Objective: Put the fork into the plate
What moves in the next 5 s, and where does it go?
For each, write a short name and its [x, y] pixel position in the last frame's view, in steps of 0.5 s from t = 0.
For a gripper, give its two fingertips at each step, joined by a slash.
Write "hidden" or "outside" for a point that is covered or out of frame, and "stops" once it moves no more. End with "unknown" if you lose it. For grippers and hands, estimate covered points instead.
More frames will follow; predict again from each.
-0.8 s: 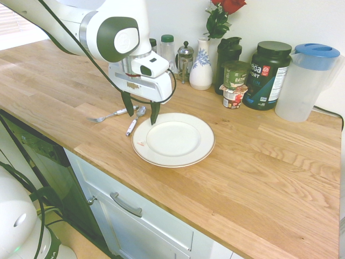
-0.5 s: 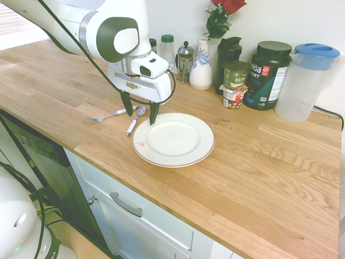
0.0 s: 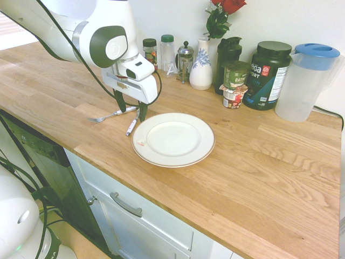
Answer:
fork with white handle: [113, 114] [113, 114] [113, 114] [113, 114] [114, 114] [119, 113] [131, 107] [142, 114] [145, 137] [149, 141] [151, 142]
gripper: [142, 118]/[125, 110] [128, 113]/[114, 104] [124, 113]/[111, 104] [128, 114]/[117, 106] [126, 112]/[121, 108] [126, 110]/[125, 109] [139, 94]/[138, 94] [155, 109]/[154, 109] [159, 130]/[159, 130] [162, 137]/[162, 136] [164, 137]/[163, 137]

